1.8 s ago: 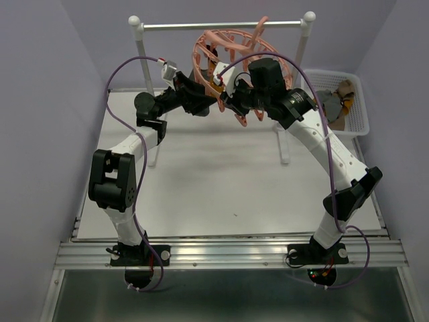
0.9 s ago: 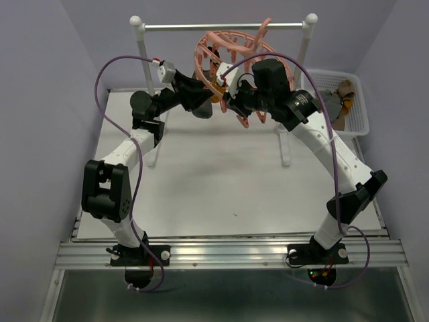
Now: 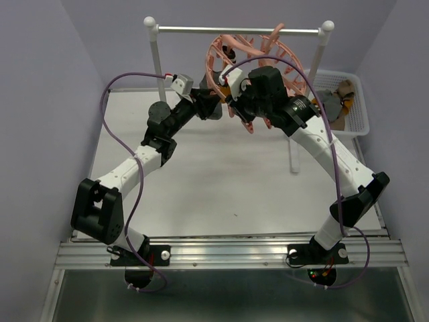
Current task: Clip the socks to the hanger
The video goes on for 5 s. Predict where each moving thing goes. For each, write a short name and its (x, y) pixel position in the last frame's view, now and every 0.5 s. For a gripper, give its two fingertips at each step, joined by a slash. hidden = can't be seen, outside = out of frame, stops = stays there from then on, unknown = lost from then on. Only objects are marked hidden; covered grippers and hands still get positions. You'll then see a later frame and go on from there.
pink round clip hanger: (255, 76) (256, 73) (254, 77) (256, 72) (258, 69) (246, 66) (257, 68) (258, 67) (258, 66) stops
mustard sock with striped cuff: (227, 76) (227, 84) (221, 86) (222, 80) (224, 80) (198, 87) (219, 83) (224, 82) (225, 81) (216, 79) (224, 80)
grey sock: (211, 97) (212, 106) (208, 113) (201, 111) (221, 109) (209, 105) (224, 111) (226, 111) (225, 110) (213, 113) (215, 110)
robot's left gripper: (215, 91)/(222, 95) (217, 96)/(223, 100) (218, 97)/(224, 101) (221, 101)/(226, 104) (227, 102)/(232, 105) (232, 102)/(237, 106) (231, 103)/(237, 105) stops
robot's right gripper: (235, 109)/(238, 104) (240, 109)/(251, 97) (241, 97)/(265, 79) (264, 98)/(292, 91) (272, 113)/(292, 115) (279, 92)/(297, 95) (291, 83)/(309, 88) (343, 98)/(358, 108) (326, 101)/(338, 108) (328, 110)/(330, 111) (339, 96)/(339, 96)

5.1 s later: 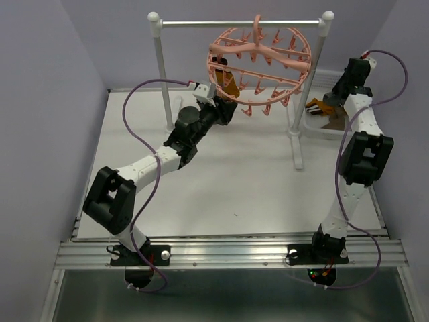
pink round clip hanger: (259, 64) (259, 61) (260, 56) (261, 53) stops
white drying rack: (239, 88) (239, 87) (240, 87) (241, 84) (241, 82) (241, 82) (241, 82) (241, 82) (241, 82) (241, 80) (241, 78)
mustard sock with striped cuff: (226, 80) (220, 77) (225, 75) (214, 74) (217, 72) (218, 72) (218, 72) (213, 73) stops
grey sock: (331, 100) (330, 94) (320, 96) (314, 109) (316, 112) (318, 112) (319, 110) (310, 103) (279, 135) (244, 144) (240, 134)
robot's left gripper: (229, 101)/(235, 102) (231, 100)/(237, 102) (235, 98)/(241, 100) (236, 95)/(243, 96) (236, 94)/(242, 95) (236, 94)/(243, 95) (237, 94)/(243, 95) (236, 94)/(243, 95) (236, 94)/(242, 95) (236, 93)/(242, 93) (234, 91)/(240, 90)
robot's right gripper: (341, 91)/(341, 91) (343, 88)/(343, 88) (327, 92)/(327, 92) (328, 117)/(332, 118) (319, 96)/(328, 98) (310, 103)/(313, 104) (313, 104)/(313, 104) (313, 85)/(313, 85) (285, 116)/(285, 116) (244, 131)/(244, 131) (238, 119)/(238, 119)

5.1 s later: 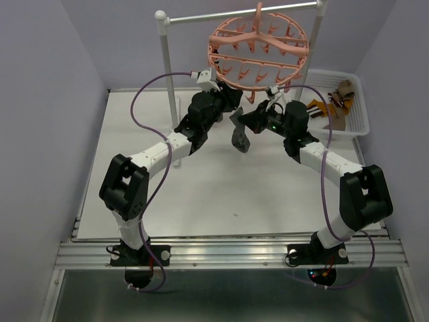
grey sock: (239, 131) (237, 130) (235, 131) (235, 130) (234, 130) (235, 129) (234, 130) (232, 130) (233, 127) (232, 128) (230, 119)
robot's left gripper: (234, 91)/(240, 90) (234, 92)/(240, 91) (234, 92)/(240, 91) (234, 92)/(240, 91) (234, 93)/(240, 92) (234, 93)/(240, 92) (234, 93)/(240, 92) (234, 93)/(240, 92) (234, 93)/(239, 92) (228, 94)/(242, 92) (224, 95)/(242, 91)
robot's right gripper: (238, 118)/(238, 118) (236, 116)/(236, 116) (235, 116)/(235, 116) (235, 115)/(235, 115) (236, 114)/(236, 114) (236, 113)/(236, 113) (235, 113)/(235, 113) (233, 112)/(233, 112) (233, 111)/(233, 111) (233, 109)/(233, 109) (229, 112)/(239, 108)

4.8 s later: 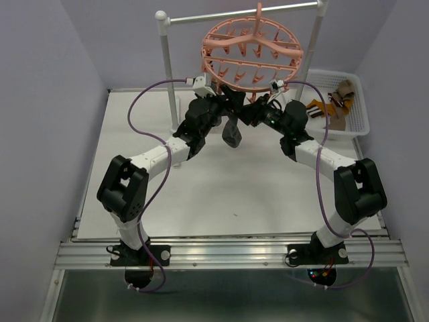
pink round clip hanger: (252, 54) (260, 57) (261, 61) (260, 60) (259, 59) (255, 57) (246, 56) (242, 56) (247, 58) stops
mustard sock with striped cuff: (210, 76) (217, 79) (214, 89) (214, 97) (215, 103) (216, 106) (211, 106) (199, 104) (200, 100) (202, 98) (205, 93)
grey sock: (214, 105) (214, 108) (221, 115) (224, 117) (234, 123) (238, 125) (228, 121) (215, 120) (217, 121) (215, 123) (209, 117)
grey sock: (231, 128) (229, 106) (251, 138) (258, 122) (266, 122) (270, 121) (259, 118) (248, 120) (246, 122) (246, 124) (243, 122)
robot's left gripper: (226, 95)/(244, 92) (213, 91)/(230, 85) (198, 88)/(215, 80) (192, 86)/(209, 78) (184, 84)/(201, 75) (177, 84)/(194, 74) (177, 83)/(194, 75) (170, 81)/(189, 74) (181, 97)/(203, 97) (206, 99)/(227, 106) (192, 89)/(214, 86)
robot's right gripper: (231, 110)/(235, 108) (236, 113)/(250, 107) (251, 122)/(271, 115) (263, 123)/(285, 115) (286, 87)/(313, 88) (302, 71)/(328, 77) (285, 78)/(306, 81) (267, 89)/(282, 84) (262, 95)/(275, 86) (262, 98)/(275, 90) (266, 103)/(282, 92)

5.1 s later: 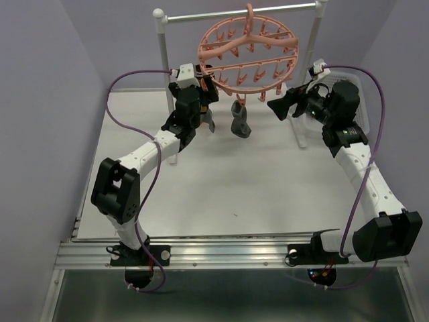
pink round clip hanger: (248, 55) (246, 60) (250, 60) (248, 58) (247, 57) (247, 56) (244, 56) (251, 55) (258, 55) stops
mustard sock with striped cuff: (206, 91) (207, 82) (221, 72) (212, 78) (205, 86) (202, 90) (208, 77) (218, 64) (230, 60) (228, 60) (232, 64)
grey sock: (208, 114) (202, 92) (211, 91) (207, 97) (206, 107) (208, 111) (202, 100) (203, 91) (218, 80) (212, 85) (220, 82)
grey sock: (240, 120) (221, 115) (217, 111) (225, 113) (233, 117) (234, 123) (222, 117) (214, 111) (216, 102) (215, 106) (216, 101)
robot's left gripper: (189, 88)/(211, 84) (174, 77)/(195, 70) (174, 76)/(195, 68) (174, 74)/(195, 67) (174, 72)/(195, 65) (174, 72)/(195, 65) (165, 76)/(187, 71) (160, 92)/(183, 88) (186, 99)/(209, 104) (199, 100)/(219, 105) (195, 86)/(216, 85)
robot's right gripper: (267, 102)/(284, 92) (273, 97)/(293, 87) (279, 110)/(292, 84) (276, 92)/(283, 67) (266, 100)/(268, 81) (262, 94)/(262, 87) (249, 94)/(250, 90) (233, 94)/(234, 91) (231, 88)/(233, 85) (230, 86)/(233, 82) (225, 94)/(234, 83)

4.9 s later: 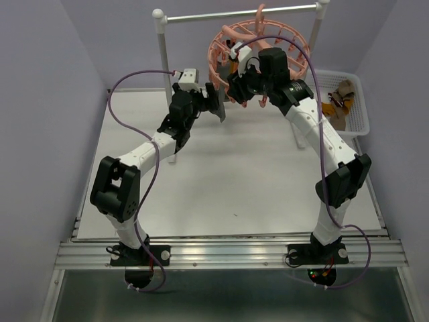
pink round clip hanger: (259, 57) (258, 59) (257, 58) (255, 57) (255, 58) stops
grey sock: (221, 80) (217, 86) (218, 85) (217, 85) (215, 84) (214, 82) (212, 80) (212, 80) (212, 79) stops
grey sock: (217, 102) (213, 99) (211, 100) (213, 100) (212, 101) (210, 103) (208, 105) (208, 104) (208, 103) hidden hidden
robot's left gripper: (196, 91)/(217, 91) (192, 82)/(213, 79) (190, 82)/(212, 80) (190, 83)/(211, 80) (188, 82)/(210, 80) (186, 81)/(207, 79) (171, 100)/(193, 94) (199, 105)/(222, 102) (212, 97)/(236, 93) (210, 93)/(233, 87) (209, 93)/(229, 87)
robot's right gripper: (226, 93)/(233, 85) (228, 91)/(242, 77) (253, 80)/(272, 70) (277, 68)/(296, 61) (270, 74)/(285, 66) (269, 76)/(276, 73) (268, 77)/(275, 73) (266, 77)/(273, 74) stops

